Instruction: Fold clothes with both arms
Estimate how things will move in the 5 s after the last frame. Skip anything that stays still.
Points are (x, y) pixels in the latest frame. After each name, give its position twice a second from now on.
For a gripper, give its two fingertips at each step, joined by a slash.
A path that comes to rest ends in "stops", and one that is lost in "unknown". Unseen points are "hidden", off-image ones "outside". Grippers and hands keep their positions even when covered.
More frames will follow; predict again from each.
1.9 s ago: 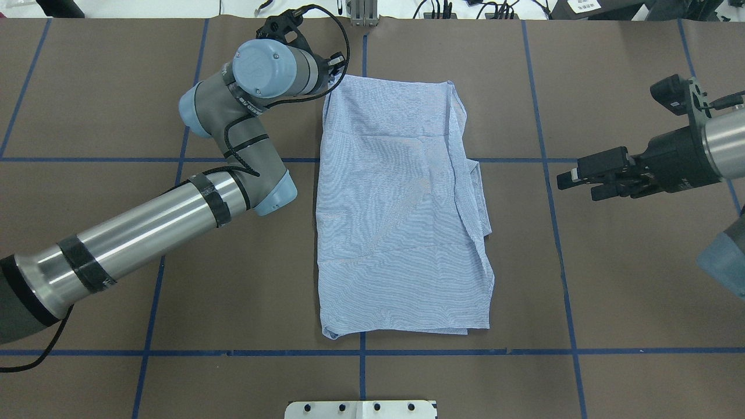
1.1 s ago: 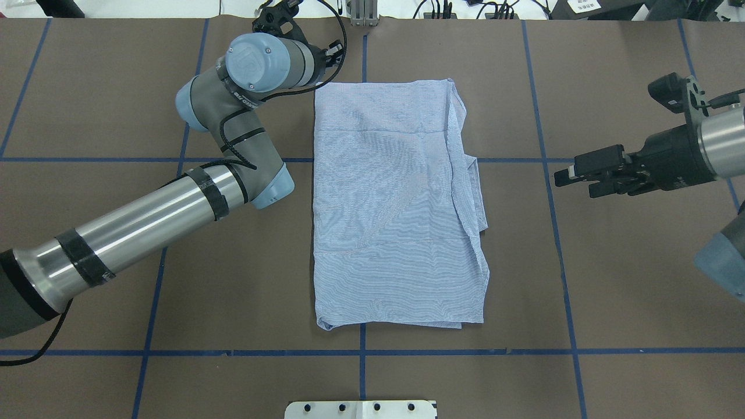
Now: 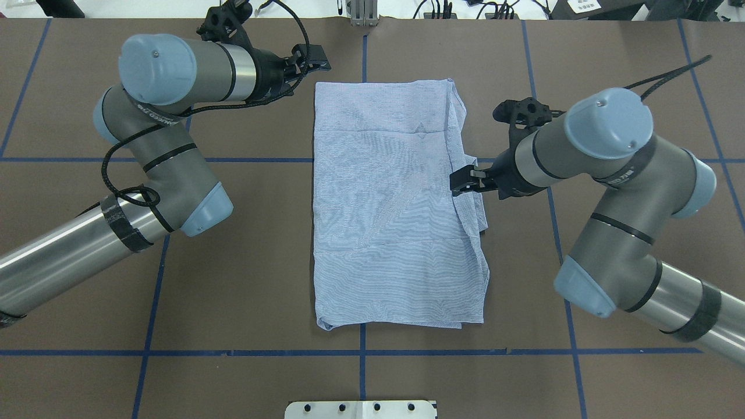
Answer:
robot's left gripper: (293, 89)/(327, 66) (293, 90)/(328, 67) (295, 91)/(329, 68) (296, 92)/(330, 69) (297, 92)/(331, 69) (297, 92)/(331, 69) (296, 92)/(331, 69) (298, 115)/(334, 93) (289, 201)/(327, 179) (304, 287)/(339, 261) (315, 326)/(348, 303)
robot's right gripper: (456, 192)/(498, 195) (445, 213)/(487, 207) (448, 223)/(489, 215) (454, 220)/(495, 212) (467, 212)/(508, 202) (486, 202)/(528, 191) (492, 201)/(535, 190) (481, 203)/(526, 192) (467, 216)/(514, 210) (460, 231)/(510, 230) (458, 236)/(508, 235)

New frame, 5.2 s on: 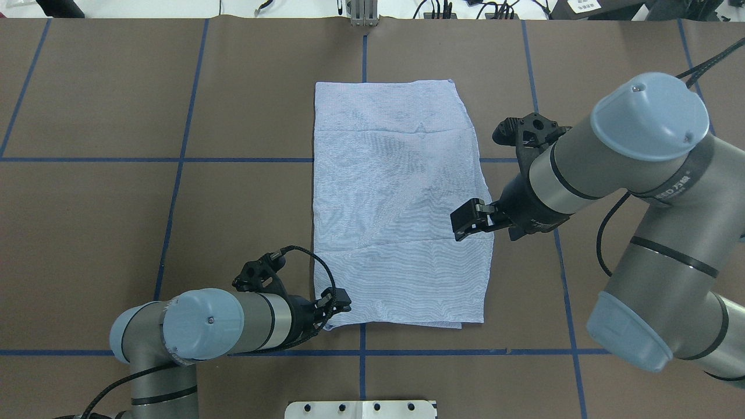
robot's left gripper: (315, 328)/(347, 305) (311, 311)/(339, 291) (312, 309)/(338, 290) (320, 307)/(335, 297) (327, 309)/(332, 306) (335, 314)/(335, 314) stops
robot's right gripper: (458, 236)/(508, 235) (458, 236)/(508, 235) (459, 236)/(509, 235) (459, 236)/(509, 235) (460, 236)/(509, 235) (449, 239)/(499, 246) (426, 271)/(475, 281) (440, 293)/(487, 303) (440, 297)/(484, 316) (437, 286)/(478, 311) (442, 291)/(482, 316)

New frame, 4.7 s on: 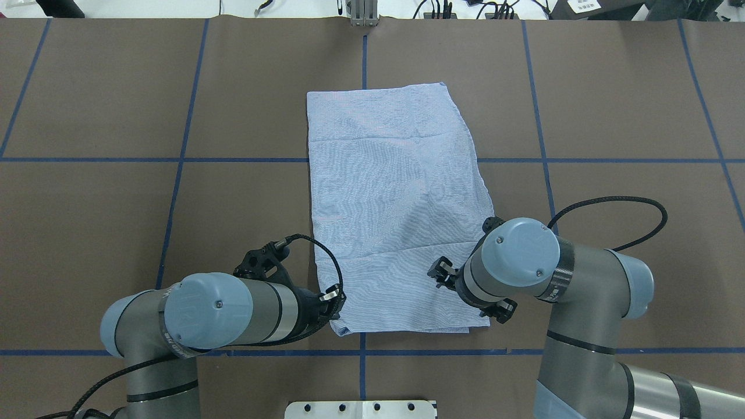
light blue striped shirt: (398, 212) (398, 212) (398, 212) (398, 212) (399, 213) (400, 214) (400, 215) (400, 215) (399, 214) (388, 235) (381, 259)
robot's left gripper: (335, 313)/(335, 313) (335, 313)/(335, 313) (335, 312)/(335, 312) (335, 312)/(335, 311) (335, 312)/(335, 311) (334, 311)/(335, 311) (334, 311)/(334, 311) (334, 311)/(334, 310) (336, 312)/(336, 312) (339, 329)/(339, 328) (334, 355)/(334, 355)
robot's right gripper: (441, 285)/(481, 311) (441, 298)/(481, 323) (439, 309)/(479, 334) (441, 314)/(481, 338) (442, 316)/(481, 340) (442, 319)/(473, 339) (451, 322)/(463, 330) (455, 321)/(457, 323) (454, 312)/(456, 313) (448, 316)/(450, 317) (435, 362)/(437, 363)

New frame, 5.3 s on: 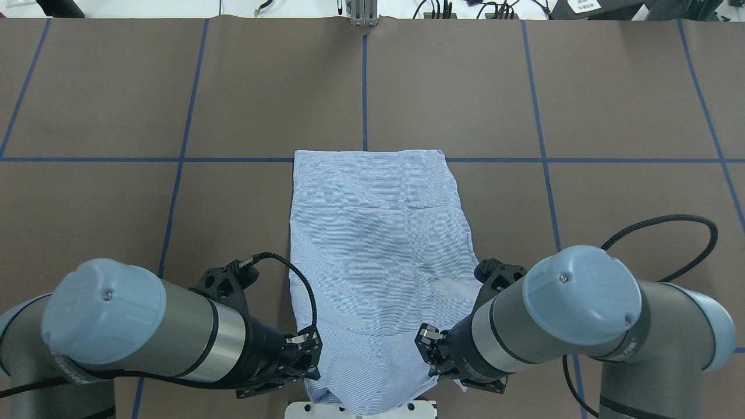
light blue striped shirt: (380, 276) (379, 259) (378, 235) (378, 225) (377, 220) (377, 214) (378, 208) (378, 205) (378, 201) (378, 197) (377, 194)
robot's left gripper: (317, 370)/(318, 370) (303, 334)/(303, 333) (292, 268)/(293, 268) (296, 231)/(297, 231) (294, 221)/(294, 221) (298, 186)/(298, 186) (299, 175)/(300, 175) (303, 167)/(303, 166) (304, 153)/(304, 153) (304, 144)/(304, 143) (303, 143)/(303, 143)
robot's right gripper: (434, 371)/(436, 372) (444, 323)/(446, 325) (433, 284)/(436, 285) (438, 247)/(440, 248) (429, 231)/(432, 232) (431, 204)/(433, 205) (421, 175)/(423, 177) (418, 160)/(420, 162) (410, 149)/(412, 150) (405, 141)/(407, 142) (403, 139)/(408, 141)

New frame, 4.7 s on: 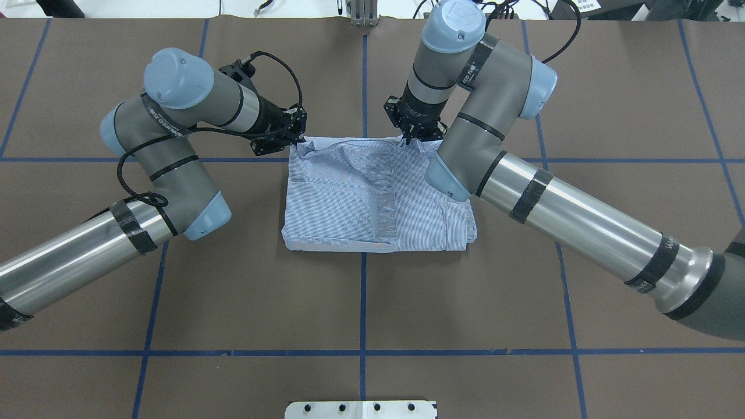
robot's left gripper: (303, 143)/(303, 143) (301, 145)/(309, 139) (271, 136)/(302, 111) (237, 123)/(270, 97) (228, 117)/(261, 91) (224, 112)/(257, 86) (217, 109)/(250, 82) (203, 102)/(236, 76) (142, 106)/(179, 87) (32, 98)/(78, 92) outside
robot's right gripper: (405, 140)/(407, 141) (397, 134)/(412, 142) (377, 122)/(414, 142) (346, 154)/(387, 168) (340, 157)/(381, 160) (343, 147)/(382, 144) (348, 131)/(387, 125) (346, 108)/(385, 102) (381, 75)/(427, 69) (510, 81)/(559, 66) (631, 117)/(681, 104)

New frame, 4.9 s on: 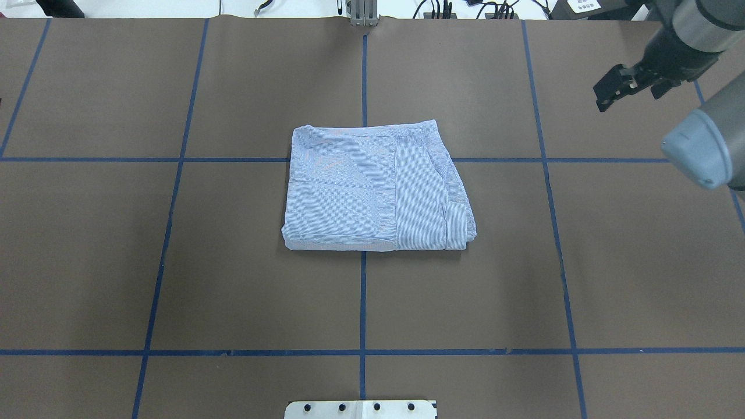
robot's right gripper: (602, 107)/(652, 95) (728, 137)/outside outside outside outside outside outside outside outside stops

